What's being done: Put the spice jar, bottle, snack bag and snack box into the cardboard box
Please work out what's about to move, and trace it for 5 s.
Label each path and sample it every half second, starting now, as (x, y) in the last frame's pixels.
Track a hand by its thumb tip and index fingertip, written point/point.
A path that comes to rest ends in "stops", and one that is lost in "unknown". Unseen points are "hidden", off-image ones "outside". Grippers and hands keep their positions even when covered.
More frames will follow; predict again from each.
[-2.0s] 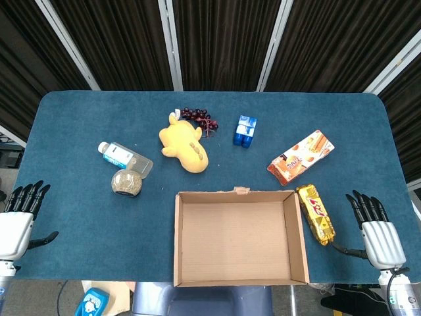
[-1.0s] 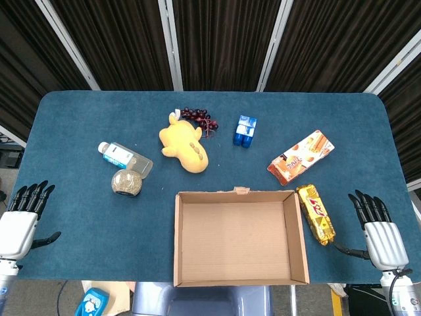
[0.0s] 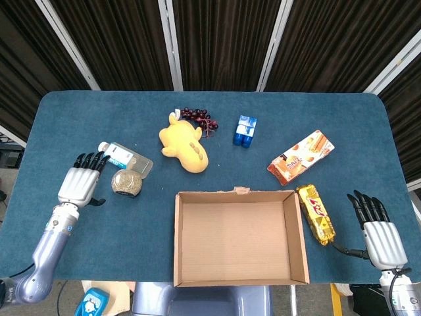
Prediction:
spice jar with black lid: (126, 183) (126, 183) (127, 175) (147, 174) (198, 205) (199, 215) stops
clear bottle with white cap: (126, 159) (126, 159) (127, 159) (127, 159) (127, 159) (127, 159) (127, 159) (127, 159) (127, 159) (136, 158) (157, 156)
left robot hand: (105, 200)/(110, 156) (120, 198)/(124, 157) (126, 189)/(126, 158) (147, 188)/(149, 160) (193, 220)/(205, 186) (189, 228)/(207, 181) (130, 185)/(141, 140) (109, 174)/(119, 135) (121, 175)/(130, 140) (134, 170)/(141, 144) (153, 169)/(164, 140)

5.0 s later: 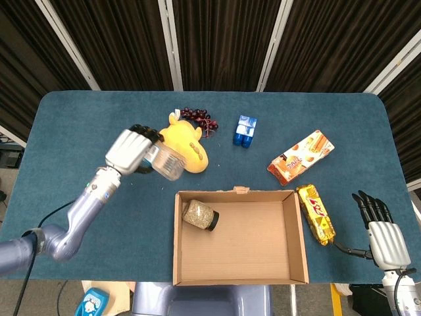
clear bottle with white cap: (157, 156) (198, 213) (242, 236) (262, 245) stops
left robot hand: (153, 169)/(164, 140) (189, 223)/(208, 196) (200, 230)/(223, 193) (141, 219)/(154, 173) (84, 228)/(82, 179) (73, 228)/(66, 179) stops
right robot hand: (334, 242)/(352, 194) (337, 243)/(355, 194) (337, 244)/(355, 194) (332, 243)/(349, 194) (319, 238)/(324, 189) (309, 225)/(309, 182) (307, 213)/(311, 178) (307, 213)/(312, 184) (304, 212)/(310, 183) (305, 212)/(309, 184) (307, 204)/(311, 177)

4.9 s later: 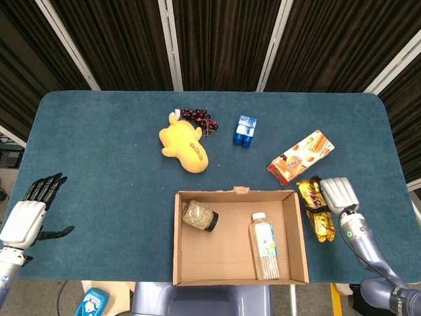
yellow snack bag: (317, 210) (322, 194) (295, 200) (262, 242) (234, 250) stops
right robot hand: (306, 207)/(310, 180) (310, 191)/(318, 161) (285, 200)/(289, 164) (259, 244)/(255, 209) (265, 223)/(258, 173) (305, 174)/(305, 123) (317, 170)/(308, 126) (318, 170)/(305, 130) (315, 174)/(301, 138) (309, 179)/(294, 143) (306, 179)/(293, 148)

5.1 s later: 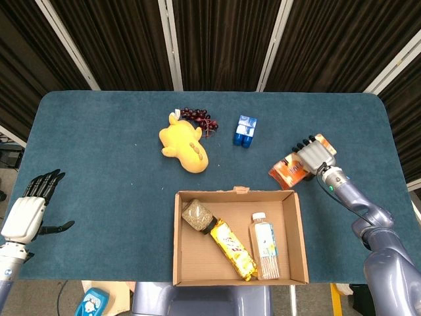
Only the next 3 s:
orange snack box: (303, 162) (303, 163) (303, 144) (281, 173) (262, 218) (258, 228) (284, 234)
right robot hand: (305, 179)/(293, 149) (306, 176)/(293, 149) (305, 162)/(296, 129) (290, 192)/(275, 159) (275, 237)/(252, 203) (274, 234)/(252, 192) (305, 210)/(301, 160)

